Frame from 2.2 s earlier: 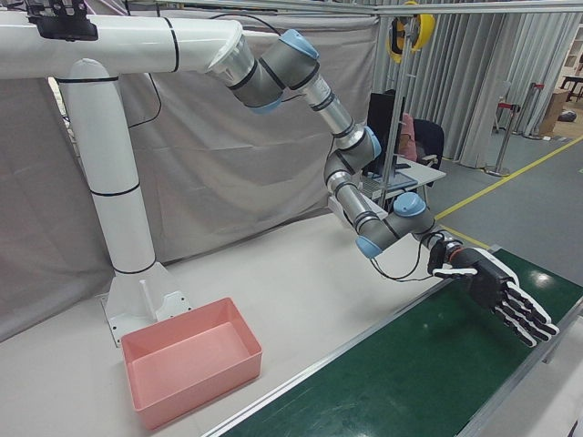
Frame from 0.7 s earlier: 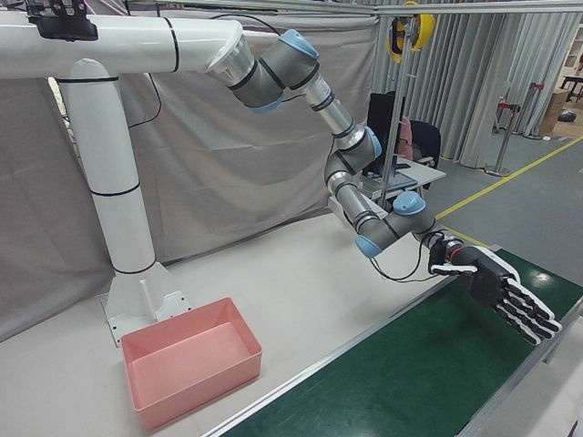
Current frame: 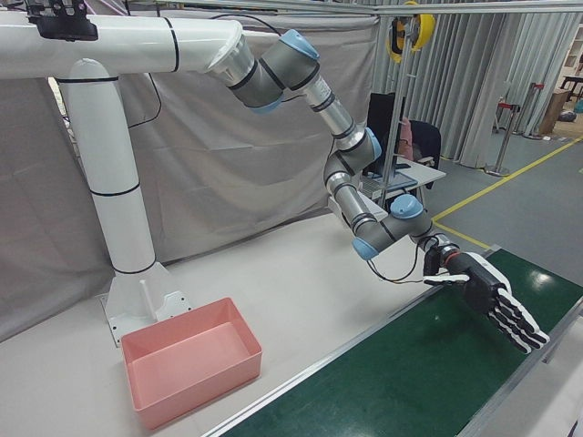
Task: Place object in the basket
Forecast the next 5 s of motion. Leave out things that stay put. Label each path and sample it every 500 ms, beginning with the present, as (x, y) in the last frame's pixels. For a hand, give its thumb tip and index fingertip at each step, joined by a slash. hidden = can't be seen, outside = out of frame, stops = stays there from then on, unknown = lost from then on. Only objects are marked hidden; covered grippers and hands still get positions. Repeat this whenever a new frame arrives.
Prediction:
five-fingered robot hand: (424, 280)/(547, 340) (423, 280)/(545, 341) (421, 280)/(542, 343) (421, 279)/(541, 343) (422, 279)/(542, 343) (423, 279)/(542, 342) (422, 280)/(541, 343) (421, 281)/(539, 345) (421, 283)/(538, 346) (423, 286)/(539, 349) (424, 289)/(540, 352)

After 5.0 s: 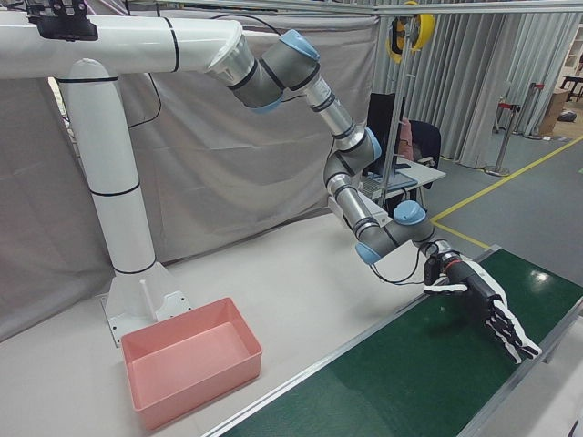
white paper cup: hidden hidden hidden hidden hidden hidden hidden hidden hidden (332, 435) (344, 429)
five-fingered robot hand: (424, 290)/(540, 352) (425, 290)/(541, 352) (427, 296)/(552, 357) (430, 303)/(563, 362) (420, 314)/(553, 377) (415, 319)/(546, 384) (415, 319)/(546, 383) (414, 318)/(546, 382) (413, 318)/(546, 382) (412, 319)/(545, 383) (411, 323)/(543, 385)

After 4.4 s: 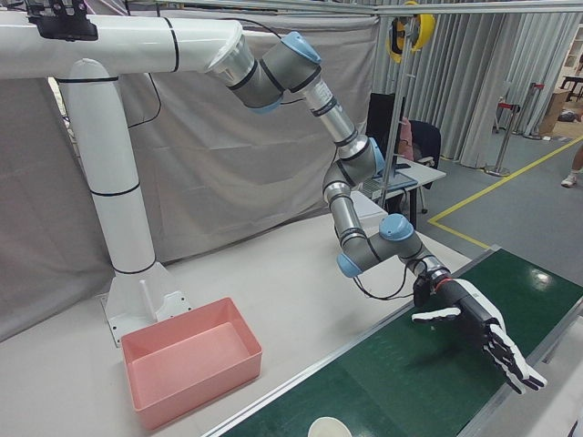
white paper cup: (330, 435) (342, 430) (354, 425) (366, 418) (377, 410) (387, 403) (397, 395) (406, 387) (415, 379) (424, 371) (432, 365)
five-fingered robot hand: (413, 318)/(546, 382) (411, 322)/(544, 384) (410, 327)/(542, 386) (409, 329)/(540, 387) (408, 327)/(540, 386) (407, 326)/(538, 388) (405, 326)/(535, 389) stops

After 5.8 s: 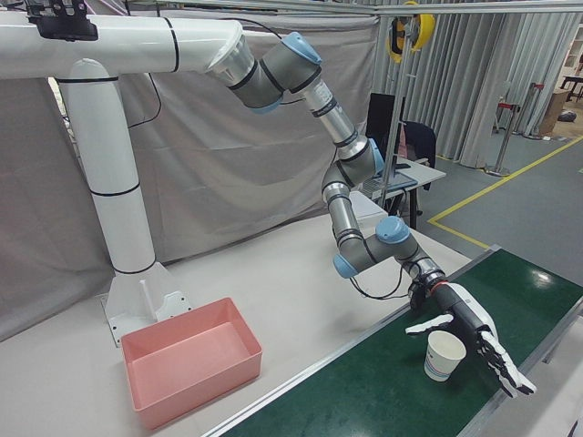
white paper cup: (444, 355) (449, 351) (449, 341) (434, 318) (419, 294) (367, 280) (291, 271) (238, 279) (198, 293) (202, 318) (208, 337)
five-fingered robot hand: (406, 331)/(535, 391) (409, 333)/(499, 377) (409, 329)/(468, 358) (403, 309)/(447, 327) (396, 290)/(426, 296) (348, 277)/(367, 281) (272, 269)/(282, 277) (221, 274)/(223, 288) (181, 278)/(179, 301) (187, 267)/(184, 317) (196, 255)/(192, 324)

